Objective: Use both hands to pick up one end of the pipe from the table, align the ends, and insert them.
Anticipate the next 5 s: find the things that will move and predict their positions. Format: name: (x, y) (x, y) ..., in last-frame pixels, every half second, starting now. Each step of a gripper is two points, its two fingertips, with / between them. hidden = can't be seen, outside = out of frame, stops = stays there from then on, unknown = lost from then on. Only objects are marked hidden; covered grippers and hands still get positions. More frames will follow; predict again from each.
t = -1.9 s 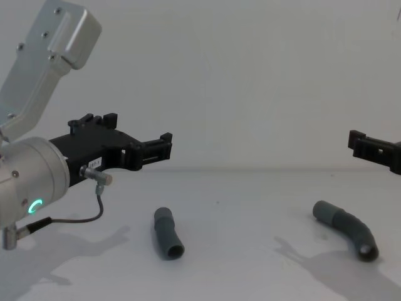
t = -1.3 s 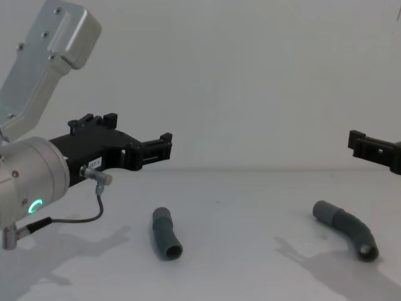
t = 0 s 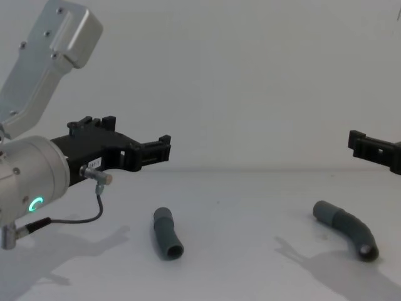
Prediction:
gray hose with white connector: (166, 233) (166, 233) (166, 233) (166, 233) (166, 233) (166, 233) (166, 233) (167, 232) (170, 232) (174, 231) (175, 231)
left gripper: (110, 125)/(166, 148) (103, 144)/(160, 160) (114, 164)/(170, 173) (129, 181)/(183, 185) (125, 190)/(185, 193) (125, 203)/(184, 204) (134, 209)/(191, 209) (144, 213)/(195, 214) (155, 216)/(193, 216) (166, 218)/(191, 219) (171, 219)/(191, 220)
right gripper: (352, 140)/(400, 129) (352, 140)/(400, 129) (352, 140)/(400, 129) (352, 140)/(400, 129) (352, 140)/(400, 129) (352, 140)/(400, 129) (352, 140)/(400, 129) (352, 140)/(400, 129) (352, 140)/(400, 129) (352, 140)/(400, 129) (353, 150)/(400, 138)

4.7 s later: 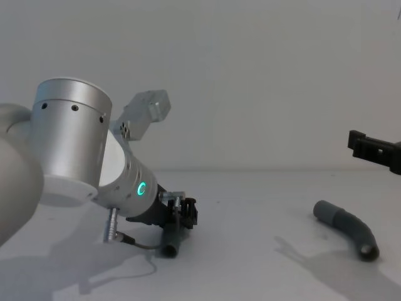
right gripper: (352, 140)/(400, 129) (354, 156)/(400, 145) (357, 171)/(400, 161) (352, 186)/(400, 175) (340, 195)/(393, 181) (330, 202)/(384, 187) (325, 214)/(376, 200) (323, 225)/(373, 211) (323, 231)/(373, 217) (323, 235)/(373, 221) (333, 233)/(360, 224)

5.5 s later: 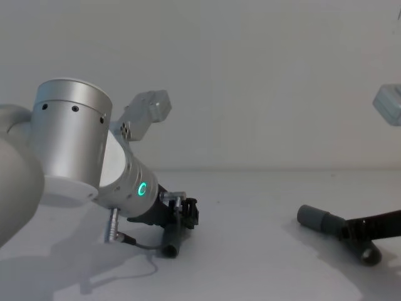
gray hose with white connector: (175, 231) (175, 220) (175, 209) (169, 197) (162, 185) (159, 177) (164, 173) (160, 175) (159, 180) (161, 184) (162, 186)
gray hose with wide socket: (340, 231) (334, 203) (328, 176) (320, 167) (311, 158) (310, 158) (322, 169) (326, 176) (321, 183) (316, 187) (315, 186)
left gripper: (171, 219)/(191, 220) (173, 207)/(193, 209) (175, 195)/(194, 199) (172, 183)/(189, 191) (168, 171)/(184, 183) (169, 162)/(183, 178) (177, 157)/(189, 177) (179, 157)/(187, 181) (181, 161)/(185, 187) (183, 166)/(186, 193) (185, 168)/(187, 196)
right gripper: (341, 234)/(353, 224) (334, 207)/(346, 198) (328, 179)/(340, 171) (321, 171)/(333, 162) (314, 162)/(326, 152) (316, 162)/(326, 150) (331, 175)/(335, 158) (333, 182)/(337, 162) (330, 188)/(331, 167) (324, 191)/(325, 169) (322, 189)/(323, 169)

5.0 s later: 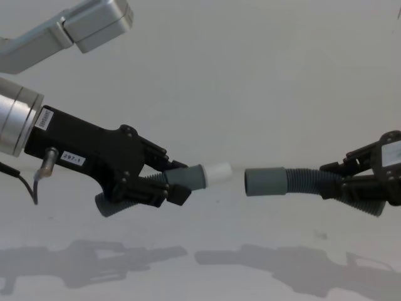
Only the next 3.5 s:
gray hose with white connector: (162, 186) (162, 188) (164, 190) (167, 192) (170, 194) (172, 195) (176, 197) (180, 198)
gray hose with wide socket: (315, 186) (314, 185) (314, 186) (315, 184) (314, 185) (314, 188) (310, 185) (302, 184)
left gripper: (185, 168)/(187, 196) (185, 171)/(187, 198) (187, 172)/(189, 200) (190, 175)/(192, 203) (192, 177)/(194, 205) (194, 179)/(197, 207) (198, 180)/(200, 208) (203, 181)/(206, 209)
right gripper: (322, 189)/(323, 169) (321, 189)/(322, 168) (321, 190)/(322, 169) (321, 188)/(322, 168) (321, 189)/(322, 169) (321, 191)/(322, 171) (317, 188)/(318, 168) (309, 186)/(310, 166)

